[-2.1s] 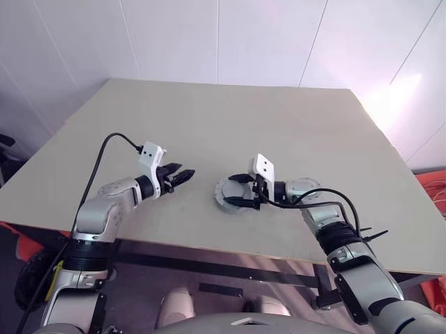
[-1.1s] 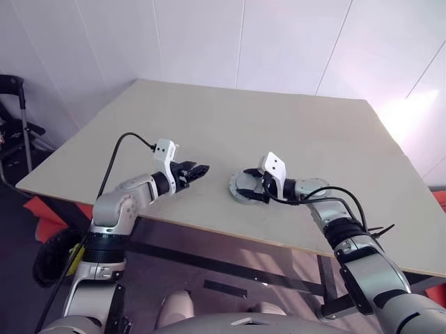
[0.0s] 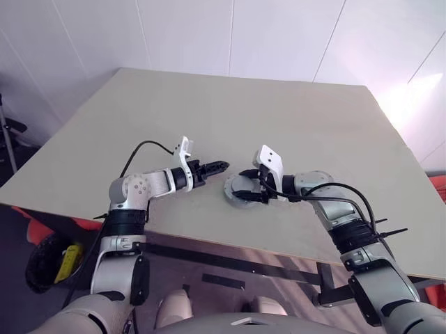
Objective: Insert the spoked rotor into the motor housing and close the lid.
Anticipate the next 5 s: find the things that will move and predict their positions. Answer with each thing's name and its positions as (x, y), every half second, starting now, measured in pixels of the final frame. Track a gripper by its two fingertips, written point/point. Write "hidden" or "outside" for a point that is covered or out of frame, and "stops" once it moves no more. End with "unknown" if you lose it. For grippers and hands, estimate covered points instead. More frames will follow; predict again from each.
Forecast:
left gripper: (224, 167)/(229, 164) (232, 159)/(237, 155) (236, 180)/(242, 177) (233, 183)/(240, 180) stops
right gripper: (238, 174)/(231, 193) (238, 174)/(231, 193) (239, 173)/(232, 193) (239, 174)/(232, 193) (240, 174)/(232, 193) (240, 173)/(233, 197) (238, 164)/(228, 184) (249, 164)/(248, 173) (265, 175)/(270, 178) (257, 189)/(264, 195) (244, 185)/(255, 196)

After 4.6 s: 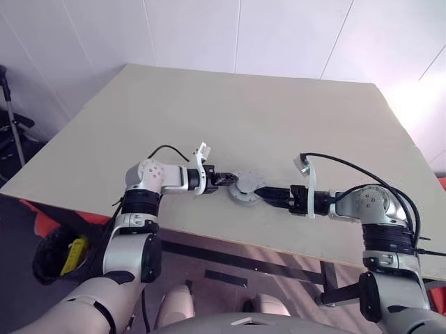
grey round motor housing with lid: (247, 188) (241, 185) (237, 183) (230, 181) (226, 180) (225, 179) (223, 179) (217, 177) (214, 175) stops
left gripper: (232, 182)/(239, 179) (230, 184)/(236, 181) (230, 182)/(236, 179) (227, 181)/(234, 175) (218, 178)/(227, 171) (209, 175)/(218, 170) (210, 175)/(218, 170) (210, 175)/(219, 170) (208, 174)/(217, 167) (209, 172)/(217, 164) (207, 170)/(215, 161)
right gripper: (254, 191)/(262, 199) (241, 183)/(254, 195) (236, 178)/(250, 193) (230, 174)/(243, 191) (227, 173)/(240, 189) (227, 170)/(240, 186) (224, 169)/(238, 185) (214, 171)/(229, 185) (215, 166)/(227, 179) (218, 164)/(228, 175) (220, 163)/(229, 174)

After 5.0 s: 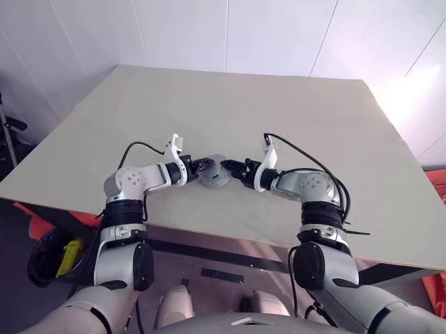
grey round motor housing with lid: (215, 172) (214, 169) (216, 163) (221, 151) (217, 132) (214, 123) (209, 121) (200, 138) (200, 140) (198, 142) (194, 141)
left gripper: (207, 170)/(215, 161) (203, 163)/(210, 155) (198, 148)/(203, 141) (190, 143)/(194, 135) (190, 143)/(193, 135) (192, 144)/(195, 128) (203, 144)/(199, 126) (207, 155)/(208, 134) (196, 149)/(198, 129) (194, 146)/(198, 130) (189, 146)/(193, 131)
right gripper: (220, 163)/(229, 174) (221, 162)/(230, 172) (225, 155)/(232, 166) (231, 143)/(235, 155) (229, 126)/(231, 139) (228, 117)/(229, 131) (225, 115)/(225, 130) (214, 131)/(218, 145) (214, 132)/(217, 146) (212, 133)/(215, 147) (214, 131)/(219, 146)

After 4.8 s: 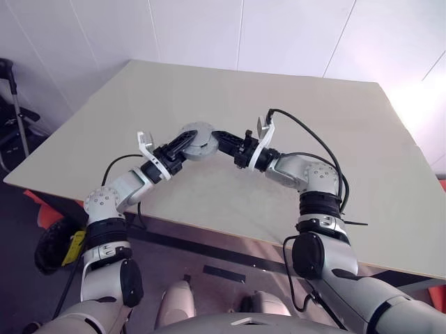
grey round motor housing with lid: (198, 141) (187, 141) (177, 140) (152, 149) (138, 156) (133, 158) (128, 160) (129, 160) hidden hidden (130, 160)
left gripper: (194, 146)/(198, 131) (183, 146)/(187, 131) (172, 146)/(176, 130) (147, 155)/(149, 140) (133, 162)/(133, 145) (128, 163)/(126, 144) (123, 164)/(118, 143) (99, 163)/(94, 143) (141, 133)/(158, 132) (170, 136)/(191, 143) (191, 149)/(210, 160)
right gripper: (211, 132)/(215, 147) (218, 129)/(224, 144) (226, 126)/(232, 141) (230, 126)/(237, 141) (231, 127)/(237, 142) (230, 129)/(236, 143) (229, 130)/(236, 145) (227, 132)/(234, 146) (254, 146)/(247, 157) (267, 154)/(255, 167) (274, 161)/(261, 176)

